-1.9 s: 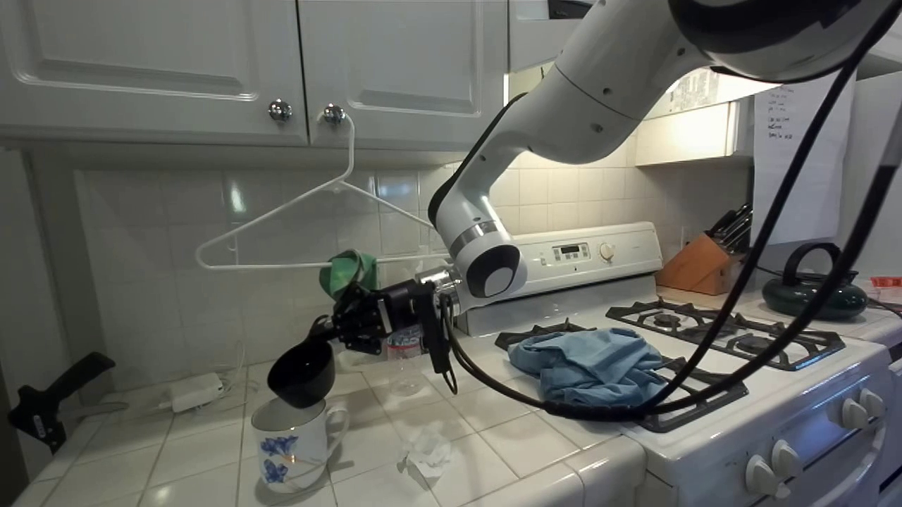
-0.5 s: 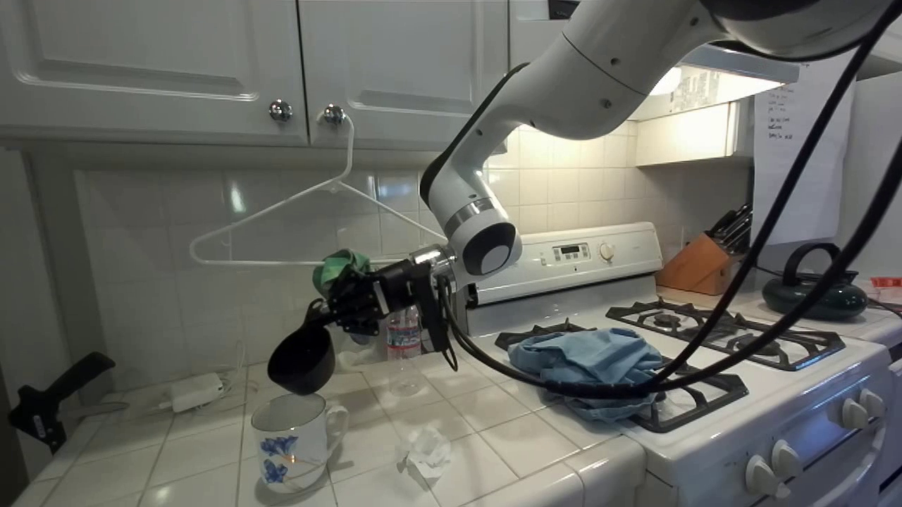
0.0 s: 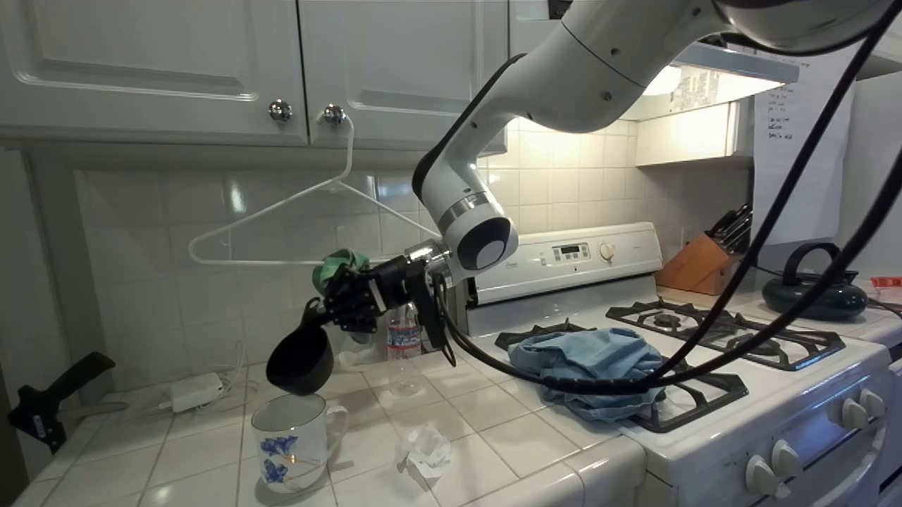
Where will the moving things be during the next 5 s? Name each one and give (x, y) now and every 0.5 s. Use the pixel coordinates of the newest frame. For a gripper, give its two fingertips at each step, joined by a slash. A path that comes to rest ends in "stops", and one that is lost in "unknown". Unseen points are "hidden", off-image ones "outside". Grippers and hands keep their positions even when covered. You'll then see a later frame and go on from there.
black measuring cup: (302, 356) (302, 362) (300, 358) (303, 355) (310, 354) (316, 355) (322, 358) (323, 360) (318, 361) stops
gripper: (308, 329)/(306, 327) (307, 334)/(306, 332) (305, 330)/(304, 328) (308, 328)/(307, 326) (313, 327)/(311, 325) (320, 328)/(318, 326) (326, 330)/(324, 329) (324, 329)/(322, 327) (320, 330)/(317, 328) (312, 333)/(310, 331) (312, 334)/(309, 333)

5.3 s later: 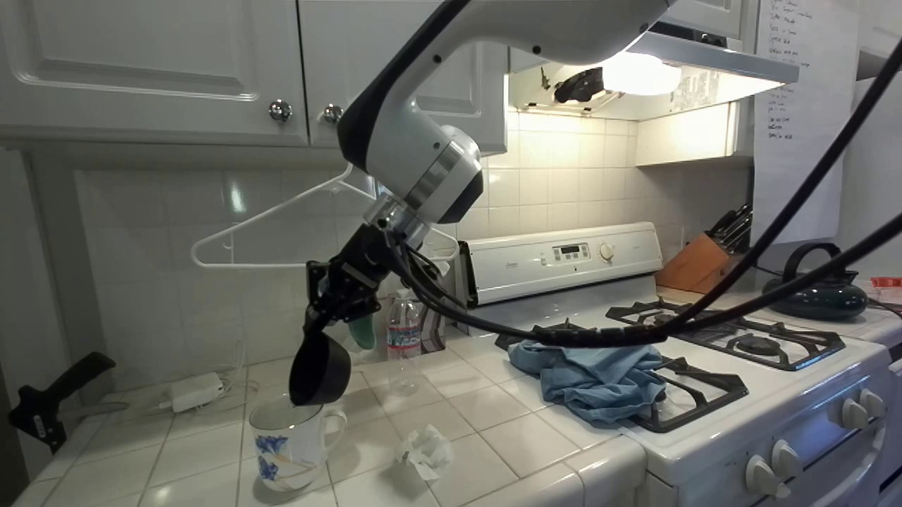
black measuring cup: (320, 366) (319, 360) (319, 354) (311, 353) (299, 355) (290, 359) (293, 366) (296, 371) (292, 374) (286, 376) (281, 377)
gripper: (312, 336)/(309, 334) (310, 333)/(307, 332) (307, 323)/(303, 322) (300, 320)/(297, 320) (285, 323)/(282, 323) (270, 327)/(266, 327) (269, 334)/(266, 334) (271, 341)/(267, 341) (260, 347)/(257, 348) (250, 352)/(247, 353) (247, 353)/(243, 354)

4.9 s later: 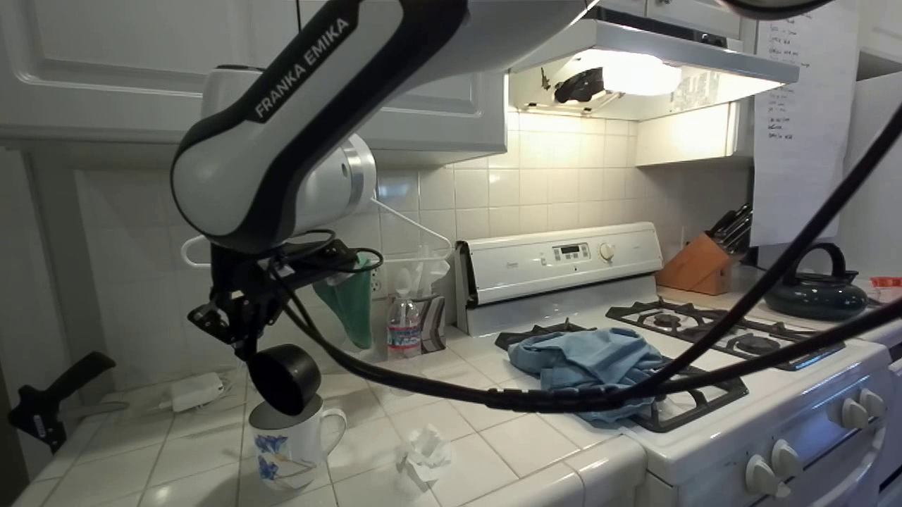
black measuring cup: (282, 377) (278, 377) (273, 382) (268, 368) (253, 337) (248, 316) (276, 304) (304, 292) (340, 301) (386, 344) (433, 386)
white plastic hanger: (326, 217) (330, 217) (323, 218) (327, 219) (305, 219) (301, 237) (360, 304) (419, 372) (453, 413) stops
green cloth: (347, 294) (355, 292) (347, 294) (353, 294) (324, 297) (317, 305) (371, 332) (424, 360) (456, 376) stops
gripper: (248, 353)/(244, 354) (243, 353)/(240, 354) (237, 357)/(234, 359) (235, 343)/(231, 344) (229, 306)/(225, 307) (224, 275)/(220, 274) (255, 301)/(251, 299) (281, 284)/(278, 282) (380, 239)/(379, 237) (462, 261)/(461, 258) (454, 365)/(453, 362)

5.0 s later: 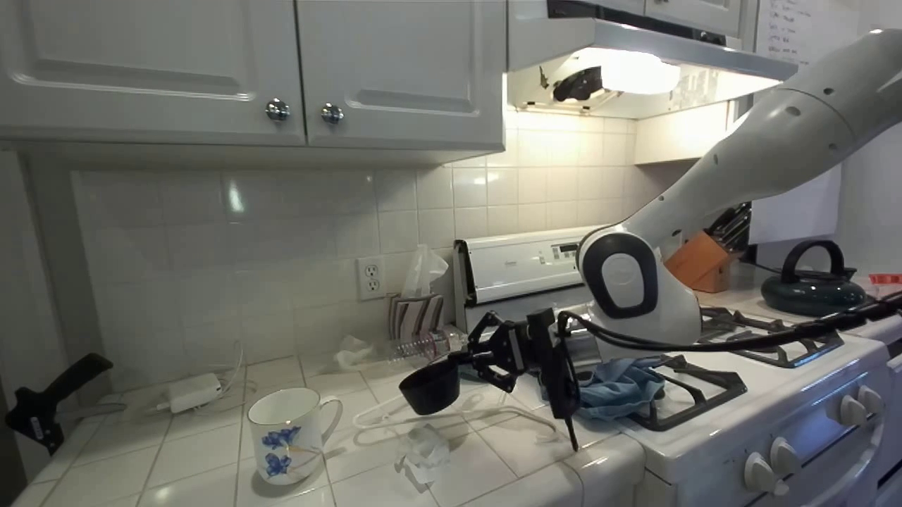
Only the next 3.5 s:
gripper: (454, 365)/(453, 362) (430, 376)/(429, 374) (433, 367)/(432, 365) (446, 359)/(445, 357) (448, 363)/(447, 361) (445, 365)/(440, 356) (458, 362)/(441, 332) (468, 371)/(433, 332)

